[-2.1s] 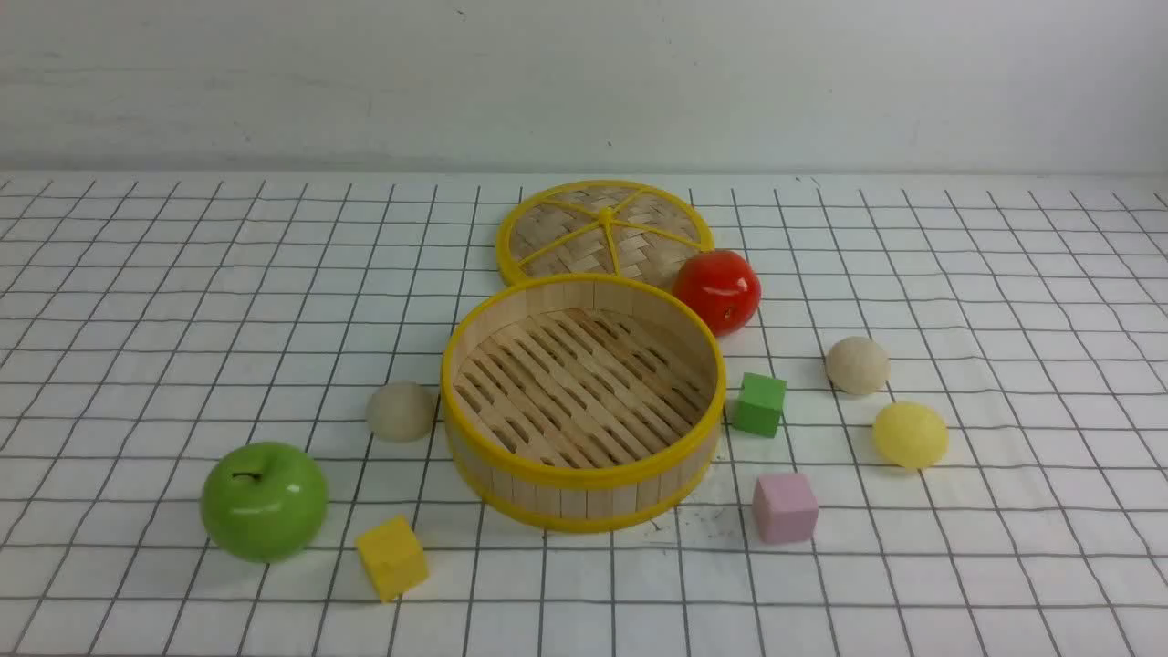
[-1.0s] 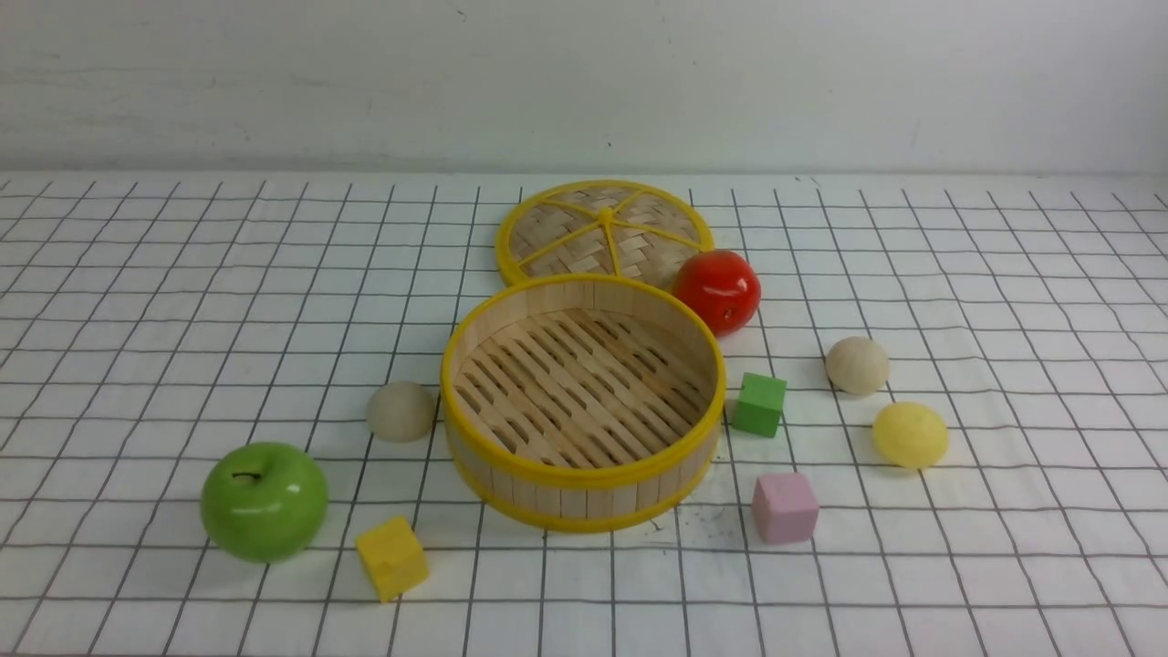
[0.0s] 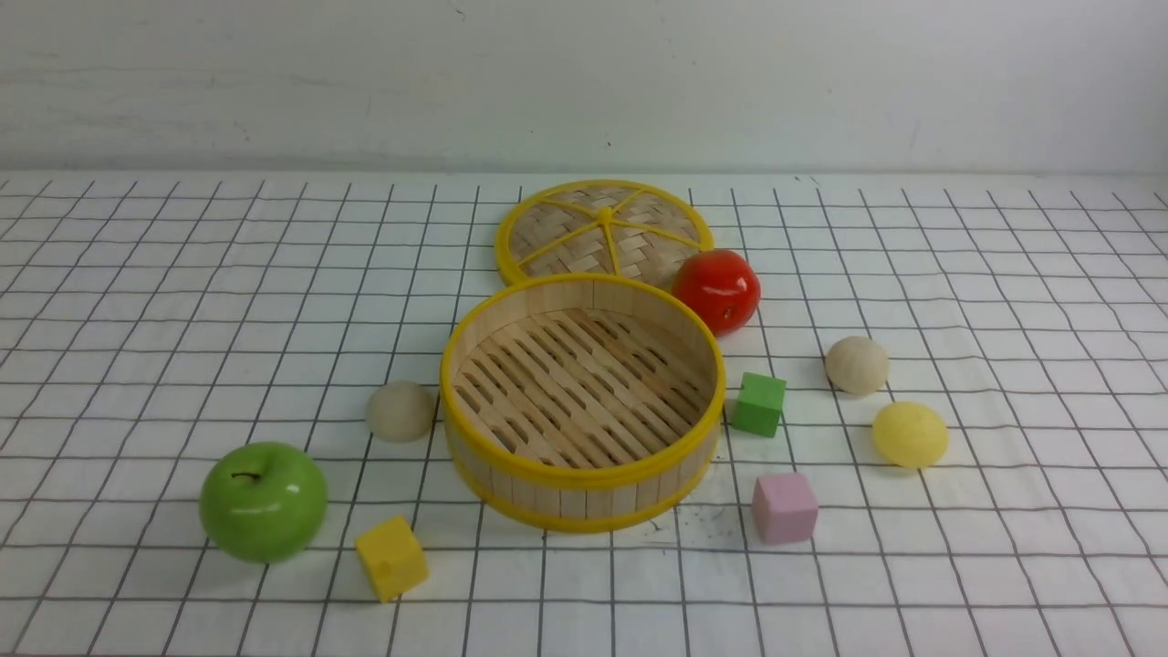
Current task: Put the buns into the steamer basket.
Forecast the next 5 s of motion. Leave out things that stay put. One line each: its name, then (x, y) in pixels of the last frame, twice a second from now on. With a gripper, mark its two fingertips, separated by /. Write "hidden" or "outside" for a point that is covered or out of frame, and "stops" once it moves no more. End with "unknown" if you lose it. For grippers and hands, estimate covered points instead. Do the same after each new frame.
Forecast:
white bun: (400, 411) (400, 411) (400, 411) (400, 411) (400, 411) (400, 411) (400, 411) (400, 414) (396, 416) (417, 389) (489, 384)
robot's left gripper: outside outside/(34, 345) (199, 391)/(240, 381) (308, 393)/(344, 386) (329, 399)/(364, 392) (364, 334)/(397, 327) (381, 375)/(411, 370) (385, 402)/(414, 398) (395, 402)/(395, 402) (380, 327)/(380, 327) (505, 269)/(505, 269)

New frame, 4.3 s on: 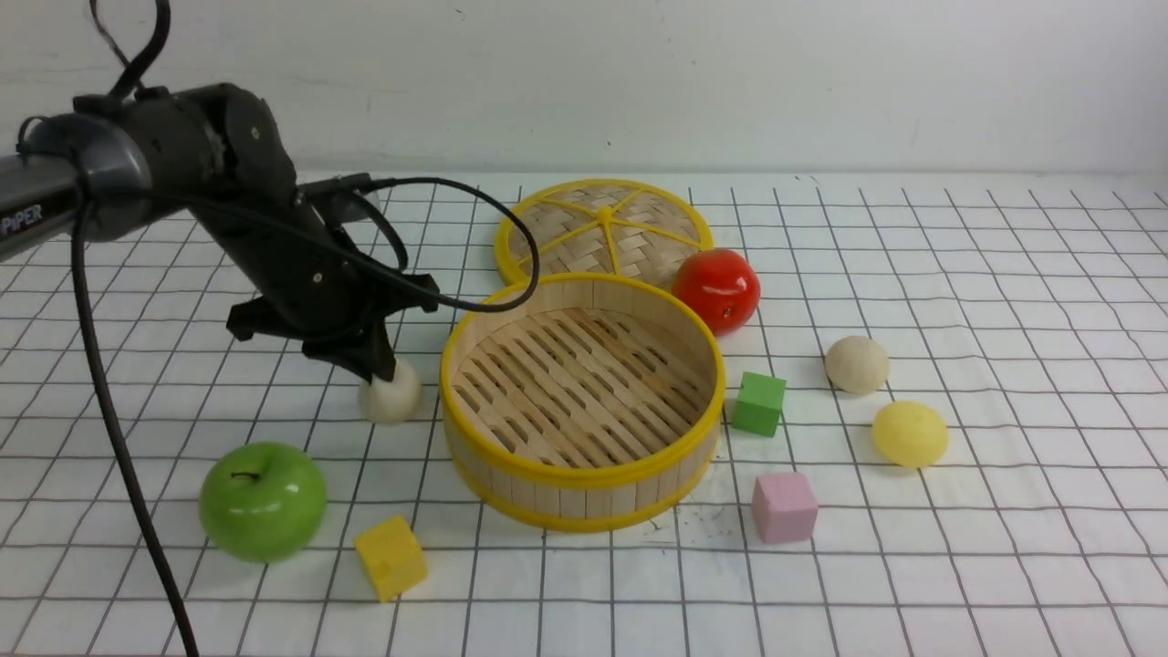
white bun: (389, 391) (460, 386) (532, 381) (572, 376) stops
robot's left gripper: (389, 372)/(389, 372) (414, 245)/(414, 245) (552, 352)/(553, 352) (558, 359)/(575, 356) (541, 304)/(582, 299) (409, 218)/(450, 219) (52, 261)/(52, 261) outside (6, 260)/(6, 260) outside outside

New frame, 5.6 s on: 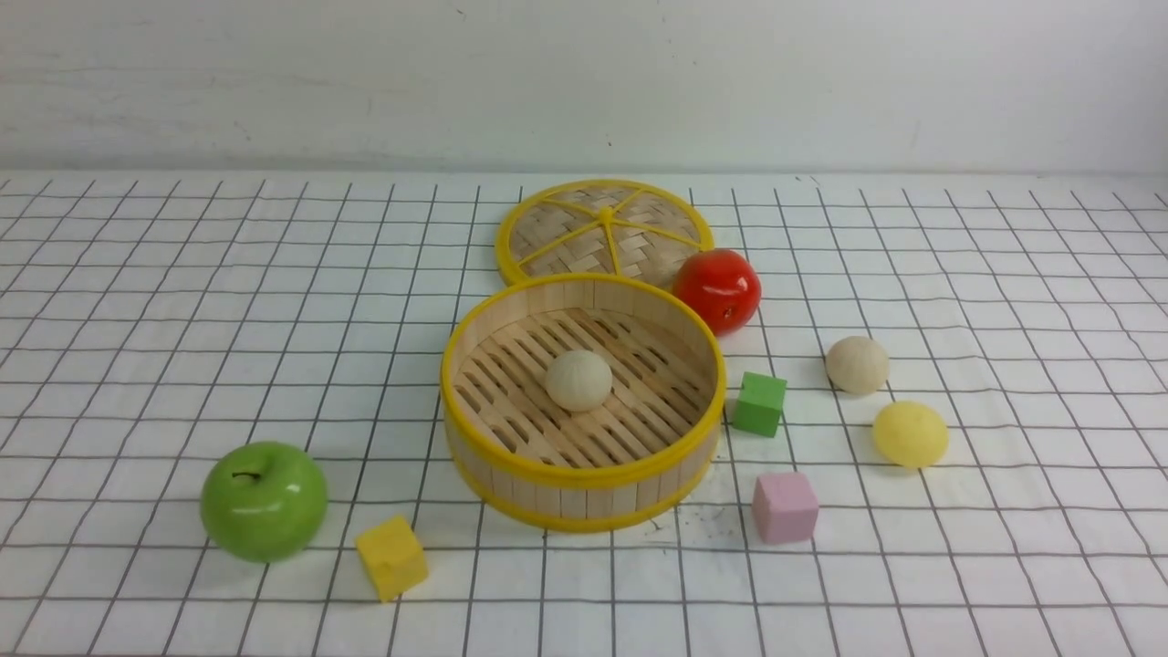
robot's right gripper: outside outside outside outside outside outside (1126, 544)/outside (1065, 432)/(1109, 440) (895, 337)/(938, 340) (834, 334)/(878, 329) (846, 352)/(873, 350)

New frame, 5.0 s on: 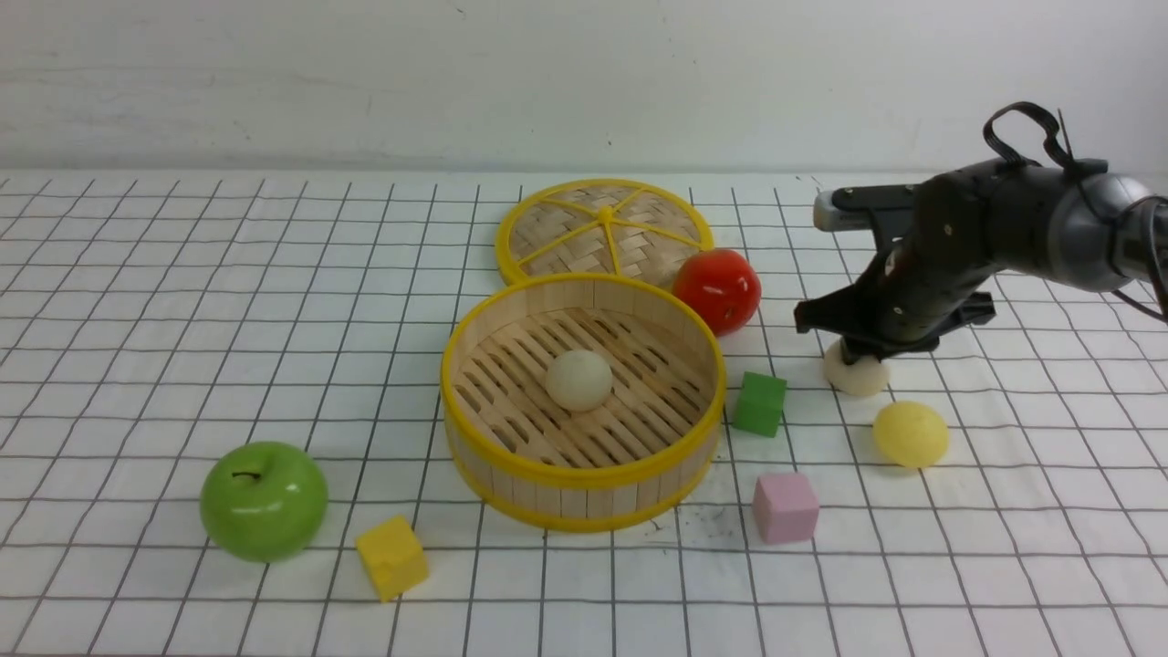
white bun: (856, 367) (850, 294) (788, 329) (725, 364) (675, 392) stops
yellow bun: (909, 434) (909, 434) (909, 434) (909, 434) (909, 434) (909, 435) (908, 435) (907, 436) (902, 438) (889, 378) (659, 345)
robot's right gripper: (846, 352)/(873, 350) (849, 273)/(853, 273) (681, 339)/(685, 339) (663, 361)/(685, 359) (669, 347)/(715, 340) (902, 225)/(961, 219) (913, 368)/(952, 377) (894, 417)/(923, 423) (894, 425)/(896, 426) (883, 349)/(885, 350) (665, 319)/(667, 319)

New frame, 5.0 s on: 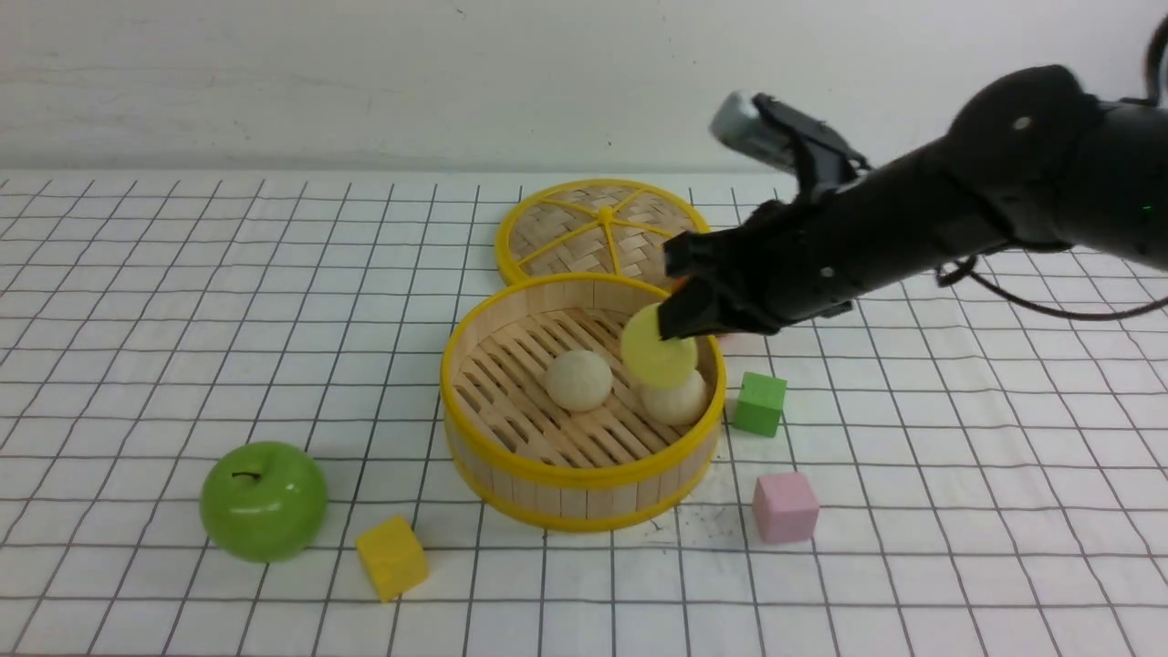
yellow bun: (659, 345) (557, 405) (573, 433) stops
robot's right gripper: (665, 319)/(667, 319) (557, 382)/(560, 382) (571, 410)/(590, 407) (707, 320)/(755, 317) (1019, 292)/(1056, 286) outside outside outside outside outside outside

